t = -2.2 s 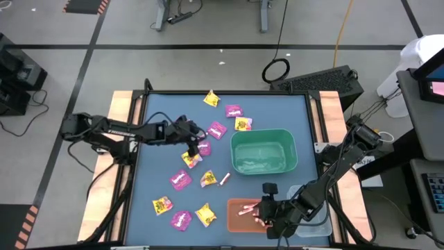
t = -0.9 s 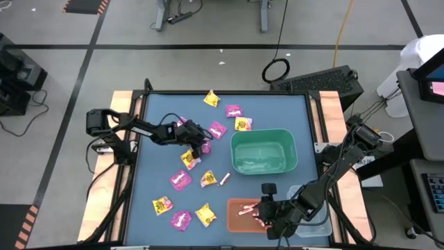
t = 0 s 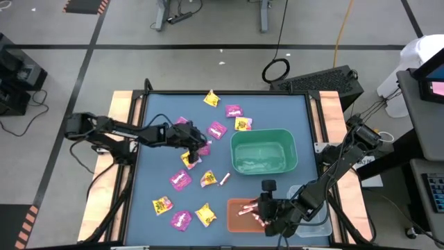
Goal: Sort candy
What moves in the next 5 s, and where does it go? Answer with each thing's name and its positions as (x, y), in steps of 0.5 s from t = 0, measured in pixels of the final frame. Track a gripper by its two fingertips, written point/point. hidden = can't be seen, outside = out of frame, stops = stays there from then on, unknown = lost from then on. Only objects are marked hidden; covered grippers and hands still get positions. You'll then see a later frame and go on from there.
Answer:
pink and white candy stick: (206, 144) (207, 161) (208, 175) (208, 177) (209, 179) (209, 181) (210, 184) (213, 190) (225, 192) (235, 184) (237, 182)
robot's left gripper: (207, 143)/(207, 146) (212, 163)/(212, 167) (210, 176)/(209, 180) (209, 179)/(208, 182) (209, 179)/(208, 182) (209, 179)/(208, 182) (209, 175)/(205, 187) (208, 168)/(205, 183) (207, 160)/(205, 176) stops
robot's right gripper: (251, 209)/(250, 202) (237, 197)/(236, 189) (221, 185)/(219, 176) (211, 183)/(209, 175) (210, 182)/(208, 177) (209, 181)/(209, 179) (211, 183)/(210, 182) (215, 192)/(215, 191) (229, 193)/(230, 191) (241, 185)/(242, 183) (241, 184)/(242, 182)

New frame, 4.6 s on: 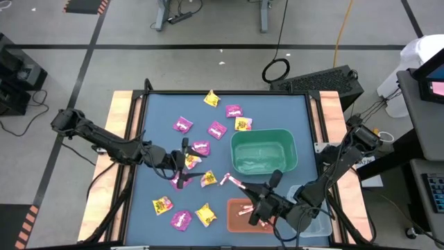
pink and white candy stick: (237, 183) (237, 182) (235, 195) (237, 206) (241, 217) (245, 219) (248, 210) (249, 206) stops
robot's left gripper: (207, 158)/(205, 174) (207, 158)/(205, 174) (207, 158)/(205, 174) (207, 158)/(205, 174) (207, 158)/(205, 174) (207, 160)/(206, 176) (213, 175)/(211, 190) (222, 179)/(223, 194) (222, 177)/(224, 191) (225, 175)/(227, 186) (222, 179)/(223, 183)
robot's right gripper: (241, 185)/(242, 183) (241, 184)/(242, 182) (239, 198)/(239, 196) (241, 199)/(241, 198) (244, 209)/(244, 207) (248, 218)/(248, 216) (254, 210)/(254, 208) (257, 213)/(257, 207) stops

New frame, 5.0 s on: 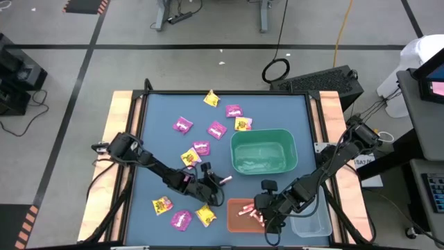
pink and white candy stick: (225, 180) (223, 178) (217, 173) (214, 177) (213, 181) (212, 184) (214, 178) (219, 171) (218, 176) (217, 182) (217, 183)
robot's left gripper: (222, 179)/(223, 183) (220, 177)/(220, 179) (215, 174)/(215, 177) (210, 169)/(210, 172) (210, 175)/(210, 177) (208, 184)/(207, 185) (211, 175)/(211, 178) (216, 171)/(216, 175) (215, 180)/(215, 183) stops
robot's right gripper: (258, 214)/(257, 207) (258, 214)/(257, 207) (254, 210)/(253, 204) (243, 199)/(243, 192) (241, 188)/(241, 182) (241, 193)/(242, 186) (241, 191)/(242, 184) (237, 181)/(239, 174) (225, 186)/(228, 173) (219, 185)/(221, 172) (219, 185)/(219, 178)

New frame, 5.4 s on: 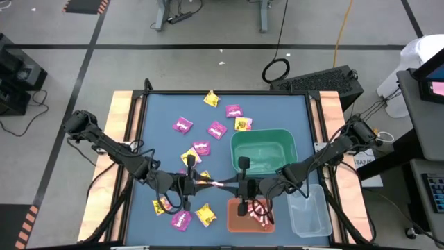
pink and white candy stick: (216, 183) (225, 193) (246, 206) (254, 211) (255, 211) (256, 210) (256, 210) (256, 210) (256, 210) hidden hidden
yellow candy packet: (205, 178) (205, 178) (205, 178) (205, 178) (205, 178) (205, 178) (205, 177) (205, 176) (204, 176) (211, 178) (219, 186)
robot's left gripper: (214, 181)/(214, 184) (213, 180)/(212, 193) (213, 180)/(212, 194) (209, 175)/(209, 188) (204, 180)/(204, 192) (202, 186)/(201, 195) (203, 184)/(203, 189) (203, 175)/(204, 184) (201, 178)/(201, 179) (207, 182)/(207, 182) (216, 189)/(216, 189)
robot's right gripper: (219, 186)/(219, 184) (225, 193)/(225, 191) (255, 212)/(255, 210) (256, 212)/(255, 203) (261, 220)/(259, 210) (259, 219)/(258, 209) (258, 219)/(257, 209) (257, 218)/(256, 208) (257, 218)/(256, 208) (252, 214)/(251, 204) (230, 205)/(230, 193)

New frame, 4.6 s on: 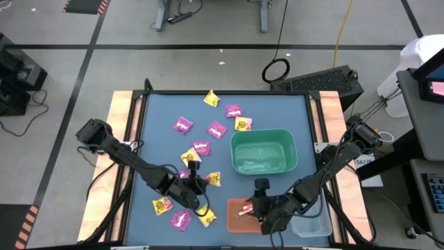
yellow candy packet: (213, 179) (221, 188) (221, 189) (221, 190) (220, 191) (224, 188) (235, 182) (244, 179) (253, 176) (259, 177) (263, 185)
robot's left gripper: (210, 182)/(210, 183) (216, 191)/(216, 191) (217, 191)/(217, 192) (218, 188)/(218, 192) (219, 184)/(218, 196) (216, 179)/(216, 192) (213, 166)/(214, 178) (211, 165)/(212, 176) (213, 169)/(213, 181) (220, 173)/(220, 185) (219, 181)/(218, 193)
robot's right gripper: (246, 212)/(245, 202) (228, 203)/(228, 192) (222, 199)/(222, 192) (222, 197)/(222, 195) (223, 196)/(223, 194) (226, 195)/(226, 193) (240, 186)/(240, 184) (251, 180)/(251, 177) (258, 174)/(258, 172) (262, 181)/(262, 178) (267, 187)/(268, 185)

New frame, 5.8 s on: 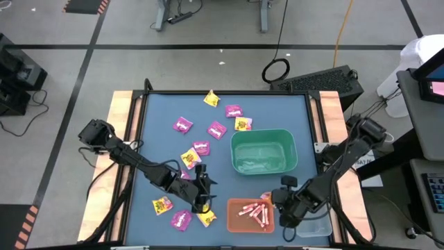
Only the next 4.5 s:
yellow candy packet: (268, 197) (268, 198) (268, 198) (266, 187) (261, 169) (256, 150) (252, 147) (250, 149) hidden (264, 153)
robot's left gripper: (217, 185)/(216, 196) (217, 185)/(216, 197) (217, 186)/(216, 198) (217, 186)/(216, 198) (217, 186)/(216, 198) (217, 186)/(216, 198) (217, 180)/(217, 192) (213, 177)/(213, 189) (191, 163)/(194, 174) (189, 164)/(192, 174)
robot's right gripper: (276, 207)/(277, 200) (274, 204)/(274, 192) (275, 200)/(275, 196) (279, 195)/(279, 194) (277, 188)/(277, 187) (260, 152)/(261, 151) (256, 151)/(256, 150) (256, 152)/(257, 148) (258, 159)/(260, 153) (258, 160)/(260, 153)

